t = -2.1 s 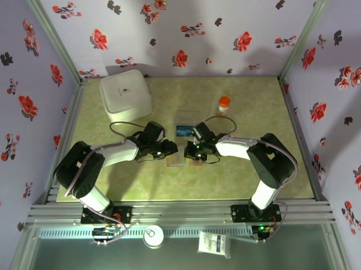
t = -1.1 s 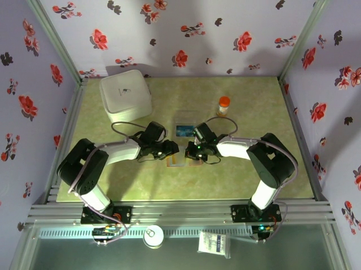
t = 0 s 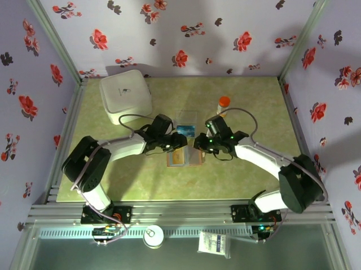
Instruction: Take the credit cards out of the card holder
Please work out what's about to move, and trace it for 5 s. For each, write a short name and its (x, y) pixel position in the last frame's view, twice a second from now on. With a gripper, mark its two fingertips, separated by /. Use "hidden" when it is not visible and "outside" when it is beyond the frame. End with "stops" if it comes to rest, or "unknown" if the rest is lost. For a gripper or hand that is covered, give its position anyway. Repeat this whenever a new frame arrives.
robot's left gripper: (184, 146)/(187, 144) (192, 147)/(197, 145) (192, 149)/(197, 147) (180, 147)/(185, 145) (169, 154)/(169, 154) (168, 155)/(168, 155) (168, 155)/(168, 155) (169, 154)/(169, 153) (172, 151)/(172, 151) (175, 153)/(175, 153) (176, 154)/(176, 154)
robot's right gripper: (196, 145)/(198, 146) (207, 146)/(211, 148) (206, 149)/(210, 150) (195, 151)/(198, 152) (184, 150)/(187, 150) (186, 153)/(188, 154) (186, 152)/(189, 153) (184, 150)/(188, 151) (182, 150)/(186, 151) (182, 152)/(185, 153) (182, 153)/(185, 154)

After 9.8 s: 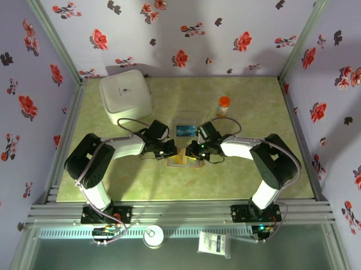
gold credit card: (180, 156) (181, 155) (182, 155) (185, 154) (193, 148) (195, 133) (194, 123) (190, 123) (187, 123) stops
robot's left gripper: (177, 154)/(177, 154) (177, 154)/(177, 154) (177, 154)/(177, 154) (176, 155)/(176, 155) (176, 155)/(176, 155) (174, 154)/(175, 154) (162, 155)/(164, 155) (156, 157)/(157, 156) stops
robot's right gripper: (187, 155)/(189, 156) (185, 155)/(187, 156) (185, 155)/(186, 155) (190, 154)/(190, 154) (195, 145)/(195, 145) (198, 132)/(198, 132) (191, 119)/(191, 119) (185, 118)/(185, 118) (186, 125)/(186, 124) (186, 115)/(187, 112) (188, 119)/(188, 117)

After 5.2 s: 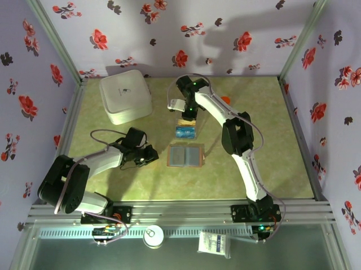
robot's left gripper: (156, 159)/(157, 158) (158, 156)/(159, 155) (162, 151)/(163, 150) (165, 153)/(166, 153) (165, 153)/(167, 152) (168, 154)/(168, 154) stops
robot's right gripper: (187, 119)/(188, 117) (189, 116)/(190, 112) (185, 131)/(188, 130) (180, 137)/(183, 136) (182, 138)/(185, 138) (178, 147)/(182, 148) (176, 153)/(180, 154) (178, 155)/(182, 156) (182, 155)/(186, 156) (182, 154)/(184, 155) (181, 157)/(183, 158)

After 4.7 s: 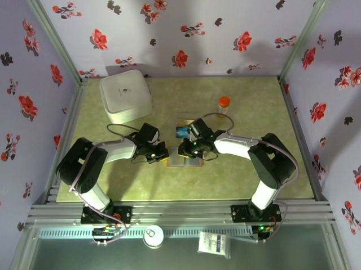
robot's left gripper: (168, 157)/(168, 157) (168, 157)/(168, 157) (168, 156)/(168, 156) (175, 150)/(178, 149) (178, 152)/(180, 151) (187, 149)/(191, 147) (193, 154)/(199, 151) (180, 148)/(185, 146) (171, 155)/(172, 154) stops
robot's right gripper: (179, 153)/(182, 154) (182, 157)/(185, 158) (184, 157)/(187, 157) (184, 157)/(187, 157) (185, 156)/(187, 157) (196, 141)/(200, 143) (203, 143)/(208, 145) (194, 148)/(198, 149) (183, 152)/(186, 153) (180, 154)/(183, 155) (182, 155)/(185, 156)

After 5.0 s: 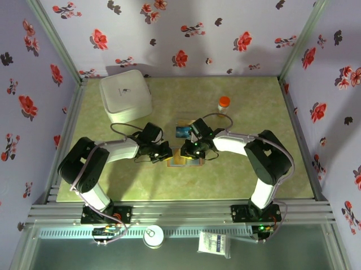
gold credit card: (179, 156) (180, 156) (180, 156) (180, 156) (180, 156) (180, 156) (180, 156) (180, 156) (180, 155) (188, 153) (192, 143)
robot's right gripper: (182, 155)/(185, 156) (182, 151)/(186, 152) (184, 147)/(188, 148) (188, 146)/(191, 147) (190, 148)/(193, 149) (188, 150)/(192, 152) (184, 153)/(188, 154) (184, 156)/(188, 157) (184, 156)/(186, 156) (191, 152)/(192, 152) (197, 139)/(197, 139)

